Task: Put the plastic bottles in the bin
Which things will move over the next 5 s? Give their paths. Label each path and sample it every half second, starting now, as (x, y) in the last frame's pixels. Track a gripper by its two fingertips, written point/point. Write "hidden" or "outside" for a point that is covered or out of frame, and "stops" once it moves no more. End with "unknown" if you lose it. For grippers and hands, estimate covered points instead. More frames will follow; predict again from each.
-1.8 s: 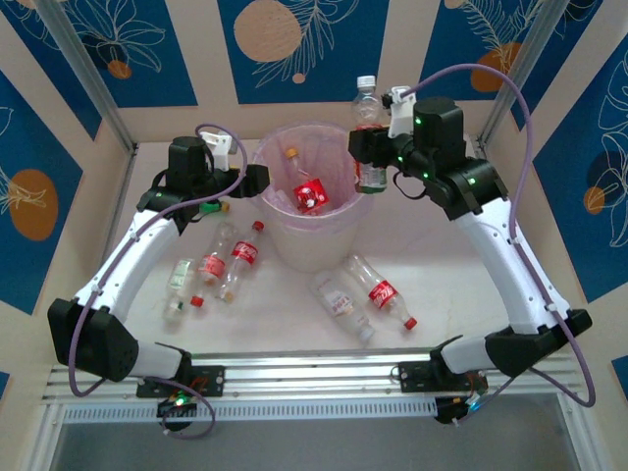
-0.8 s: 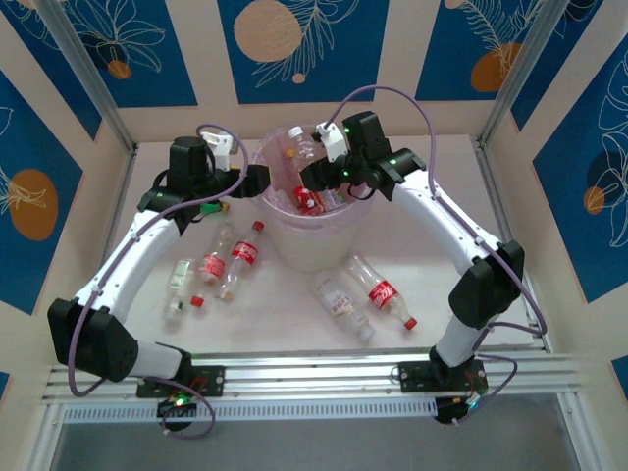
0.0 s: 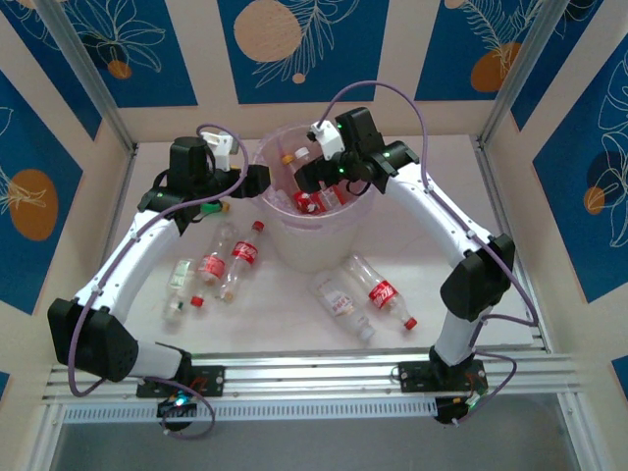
red-capped cola bottle: (379, 289) (379, 289) (379, 289) (379, 289) (379, 289) (379, 289) (379, 289) (380, 289) (381, 289) (395, 285) (399, 284)
robot's right gripper: (300, 179)/(325, 163) (303, 169)/(323, 159) (308, 168)/(328, 159) (314, 159)/(338, 148) (351, 181)/(379, 171) (380, 225)/(408, 222) (380, 273)/(407, 273) (369, 283)/(399, 282) (366, 287)/(395, 287) (389, 277)/(418, 285) (393, 277)/(414, 284)

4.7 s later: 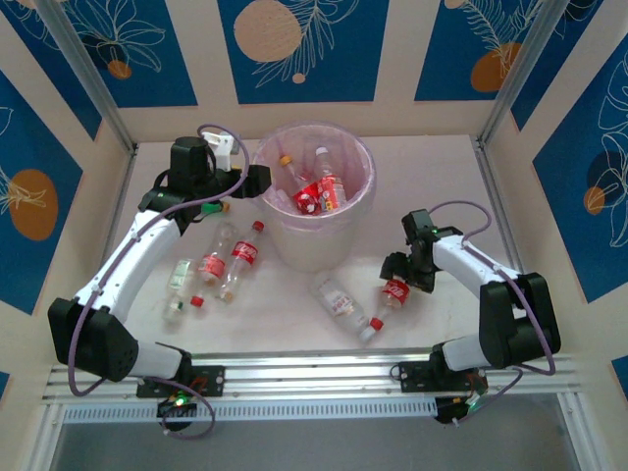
red-capped cola bottle: (398, 285) (399, 284) (418, 243) (402, 174) (370, 121) (316, 156) (301, 181) (299, 187) stops
robot's right gripper: (390, 278)/(416, 286) (394, 277)/(413, 283) (413, 233)/(433, 238) (432, 157)/(457, 160) (356, 115)/(379, 112) (293, 160)/(312, 154) (288, 182)/(310, 173) (289, 161)/(312, 151) (287, 158)/(306, 150) (283, 157)/(308, 148) (312, 156)/(340, 145)

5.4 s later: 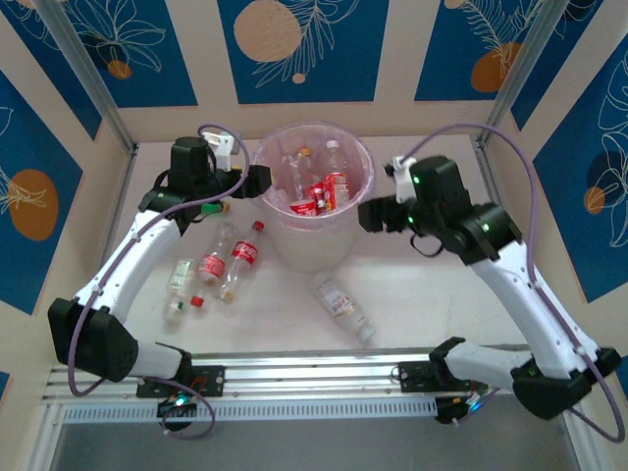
clear bottle with white label: (341, 306) (341, 306) (341, 306) (342, 305) (381, 286) (377, 231) (345, 152) (326, 138) (316, 166) (309, 183) (309, 185)
robot's right gripper: (364, 209)/(394, 201) (358, 281)/(386, 278) (329, 308)/(360, 302) (331, 309)/(357, 304) (362, 300)/(386, 300) (406, 212)/(429, 219) (349, 132)/(373, 131) (309, 155)/(330, 153) (303, 175)/(331, 170) (306, 164)/(328, 159) (300, 173)/(320, 167)

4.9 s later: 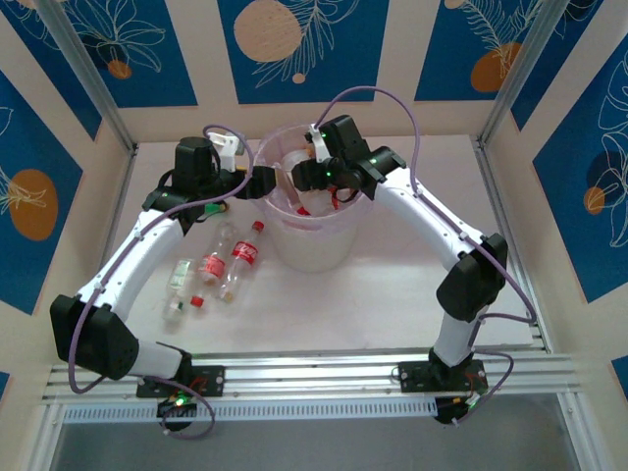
green bottle: (198, 200) (198, 200) (198, 200) (198, 200) (198, 200) (198, 200) (195, 204) (187, 189) (182, 159) (212, 140) (294, 148)
robot's left gripper: (249, 174)/(275, 176) (249, 174)/(275, 177) (243, 178)/(274, 182) (229, 175)/(262, 180) (159, 180)/(184, 161) (183, 209)/(193, 184) (190, 216)/(195, 194) (191, 213)/(195, 195) (163, 157)/(173, 139) (199, 127)/(215, 119) (288, 134)/(305, 133)
robot's right gripper: (300, 177)/(319, 172) (316, 146)/(346, 140) (368, 171)/(392, 175) (355, 171)/(372, 175) (348, 171)/(364, 174) (348, 174)/(364, 177) (351, 174)/(366, 177) (351, 174)/(367, 177) (354, 176)/(370, 179) (354, 175)/(378, 179) (371, 170)/(396, 174)

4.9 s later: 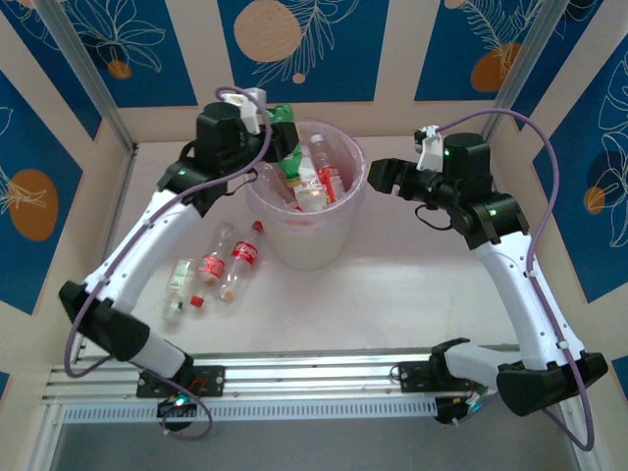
green bottle: (286, 144) (322, 164) (334, 172) (339, 178) stops
clear bottle with green label: (179, 289) (179, 289) (179, 289) (179, 289) (179, 289) (179, 289) (179, 289) (178, 287) (178, 259) (178, 231) (187, 196)
robot's left gripper: (277, 131)/(295, 129) (322, 149)/(339, 152) (322, 162)/(349, 168) (277, 135)/(310, 142) (185, 211)/(218, 209) (161, 266)/(195, 257) (166, 278)/(196, 270) (169, 280)/(193, 273) (172, 264)/(190, 259) (169, 236)/(186, 231) (167, 185)/(183, 177)
robot's right gripper: (371, 169)/(396, 173) (372, 174)/(397, 179) (358, 178)/(383, 182) (344, 160)/(367, 160) (351, 148)/(371, 149) (369, 149)/(389, 152) (372, 145)/(392, 149) (374, 148)/(393, 151) (379, 148)/(398, 152) (374, 155)/(393, 159) (368, 156)/(386, 159)

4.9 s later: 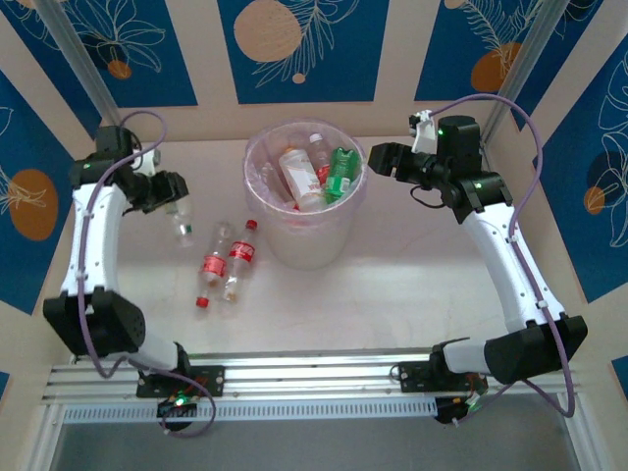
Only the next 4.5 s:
clear bottle with green label: (179, 209) (222, 146) (259, 122) (279, 123) (280, 131) (283, 137) (289, 140) (290, 144) stops
robot's left gripper: (167, 202)/(183, 195) (209, 138)/(223, 133) (256, 105)/(270, 106) (269, 117)/(286, 123) (272, 133)/(288, 139) (274, 123)/(301, 133) (291, 115)/(307, 119) (291, 124)/(304, 128) (291, 129)/(305, 134) (283, 131)/(307, 138)
robot's right gripper: (370, 155)/(388, 159) (357, 159)/(376, 161) (352, 161)/(371, 163) (352, 163)/(371, 166) stops

